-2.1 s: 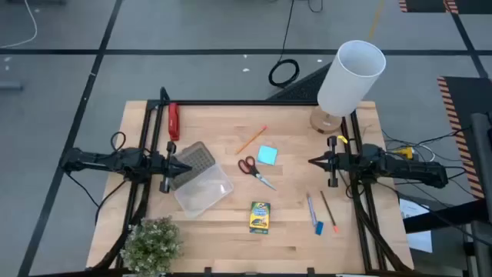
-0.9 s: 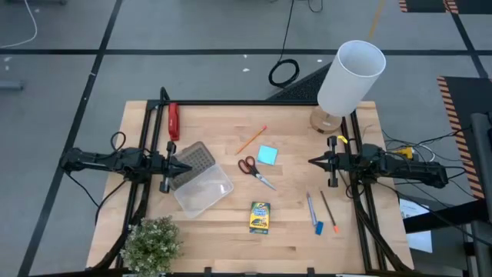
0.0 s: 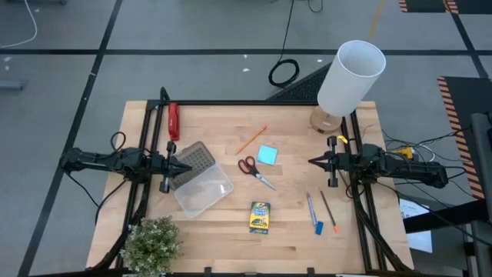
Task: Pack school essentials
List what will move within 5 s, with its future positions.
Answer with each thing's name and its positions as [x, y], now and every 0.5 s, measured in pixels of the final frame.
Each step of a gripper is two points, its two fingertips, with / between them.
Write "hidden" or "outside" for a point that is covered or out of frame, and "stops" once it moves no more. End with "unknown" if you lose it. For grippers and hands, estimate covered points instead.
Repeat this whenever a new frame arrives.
robot's left gripper: [192, 169]/[192, 170] [192, 169]/[192, 170] [192, 169]/[192, 170] [192, 169]/[192, 170] [192, 169]/[192, 170] [192, 169]/[192, 170] [192, 167]/[192, 168] [180, 156]/[179, 157] [186, 151]/[186, 152] [206, 162]/[205, 163] [207, 163]/[207, 164]
robot's right gripper: [307, 163]/[307, 163] [307, 163]/[307, 163] [307, 163]/[307, 163] [309, 161]/[309, 161] [310, 151]/[310, 151] [304, 140]/[304, 140] [298, 140]/[298, 140] [292, 144]/[292, 144] [292, 156]/[292, 156] [311, 161]/[311, 160] [325, 164]/[329, 160]

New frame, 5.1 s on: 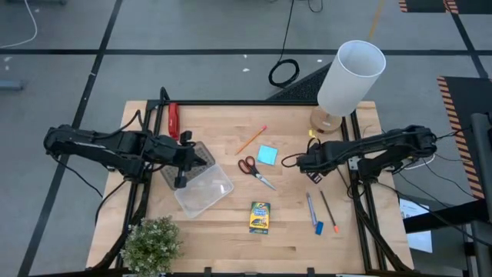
thin black pen: [342, 176] [342, 176] [342, 176] [339, 177] [332, 178] [316, 178] [305, 178] [298, 177] [290, 172] [281, 166] [277, 162]
robot's left gripper: [207, 163]/[207, 164] [208, 163]/[207, 164] [208, 162]/[208, 164] [208, 162]/[208, 164] [209, 162]/[209, 163] [210, 162]/[210, 163] [215, 161]/[215, 162] [226, 162]/[226, 163] [236, 159]/[236, 166] [257, 158]/[257, 169] [269, 164]/[268, 178]
robot's right gripper: [327, 164]/[331, 160] [335, 170]/[342, 164] [337, 171]/[342, 167] [336, 172]/[337, 171] [323, 171]/[323, 171] [310, 171]/[310, 170] [296, 172]/[296, 172] [291, 172]/[291, 171] [286, 165]/[286, 165] [278, 161]/[278, 160] [278, 158]/[278, 157]

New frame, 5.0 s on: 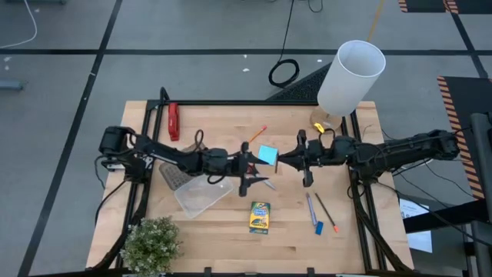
thin black pen: [277, 162] [275, 160] [271, 159] [272, 159] [262, 156] [236, 153] [219, 165] [211, 183] [205, 187] [206, 193] [208, 197]
robot's left gripper: [269, 164]/[268, 178] [269, 158]/[271, 173] [271, 161]/[272, 173] [271, 165]/[271, 167] [263, 164]/[263, 164] [227, 156]/[227, 157] [206, 174]/[207, 175] [200, 190]/[201, 191] [195, 195]/[195, 196] [195, 199]/[196, 201] [197, 202]/[198, 204]
robot's right gripper: [278, 158]/[278, 157] [277, 157]/[277, 156] [274, 157]/[274, 156] [274, 157]/[274, 156] [275, 162]/[274, 152] [282, 162]/[282, 149] [283, 154]/[285, 142] stops

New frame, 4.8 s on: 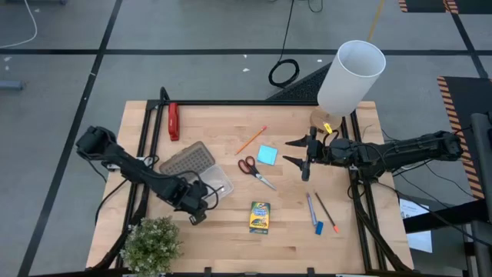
robot's left gripper: [197, 203]/[198, 205] [197, 202]/[198, 204] [196, 201]/[198, 206] [208, 183]/[210, 190] [219, 164]/[221, 172] [217, 171]/[219, 178] [226, 169]/[230, 176] [223, 166]/[225, 173] [222, 163]/[225, 170] [225, 154]/[228, 160] [225, 154]/[228, 161]
robot's right gripper: [283, 155]/[286, 144] [283, 155]/[286, 144] [283, 156]/[286, 144] [281, 154]/[284, 143] [262, 153]/[264, 141] [249, 147]/[248, 137] [249, 139]/[248, 132] [246, 138]/[246, 131] [248, 141]/[247, 134] [253, 143]/[252, 136] [253, 148]/[252, 141]

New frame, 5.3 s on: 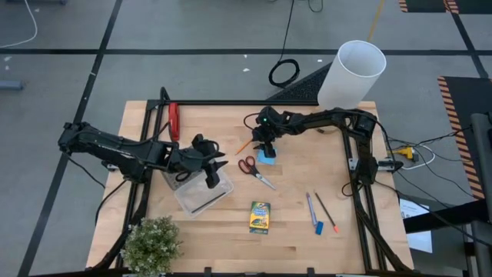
robot's right gripper: [253, 148]/[252, 141] [251, 143]/[250, 136] [255, 141]/[254, 136] [256, 138]/[256, 136] [259, 143]/[258, 138] [259, 142]/[258, 137] [257, 138]/[257, 136] [259, 136]/[259, 131] [264, 136]/[264, 134] [264, 138]/[264, 138] [260, 143]/[260, 142]

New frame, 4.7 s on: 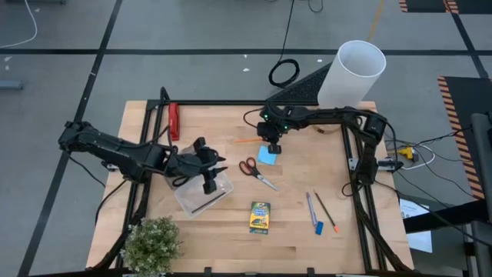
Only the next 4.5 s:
orange pencil: [252, 139] [248, 145] [247, 150] [246, 155] [248, 157] [249, 159] [252, 158] stops
robot's left gripper: [226, 159]/[228, 166] [222, 157]/[224, 166] [224, 152]/[226, 167] [230, 155]/[231, 166] [230, 157]/[231, 167] [228, 158]/[230, 168] [220, 165]/[222, 175] [219, 162]/[221, 171] [223, 159]/[225, 168] [223, 160]/[225, 169]
robot's right gripper: [263, 140]/[263, 139] [259, 144]/[259, 144] [256, 154]/[256, 153] [257, 155]/[257, 154] [257, 156]/[257, 155] [256, 161]/[256, 161] [260, 174]/[260, 173] [257, 171]/[258, 165] stops

